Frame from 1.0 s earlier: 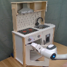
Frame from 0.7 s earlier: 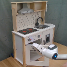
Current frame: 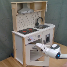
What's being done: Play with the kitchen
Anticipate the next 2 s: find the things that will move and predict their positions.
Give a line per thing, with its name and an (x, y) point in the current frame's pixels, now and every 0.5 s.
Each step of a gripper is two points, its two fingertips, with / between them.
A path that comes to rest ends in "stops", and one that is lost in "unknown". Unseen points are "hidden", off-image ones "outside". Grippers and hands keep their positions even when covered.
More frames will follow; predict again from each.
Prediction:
white toy oven door with window: (37, 55) (37, 55) (36, 54) (35, 52) (34, 52)
white robot gripper: (36, 48)/(37, 49) (39, 48)/(39, 48) (40, 46)/(41, 47) (40, 44)/(40, 45) (38, 43)/(39, 44)

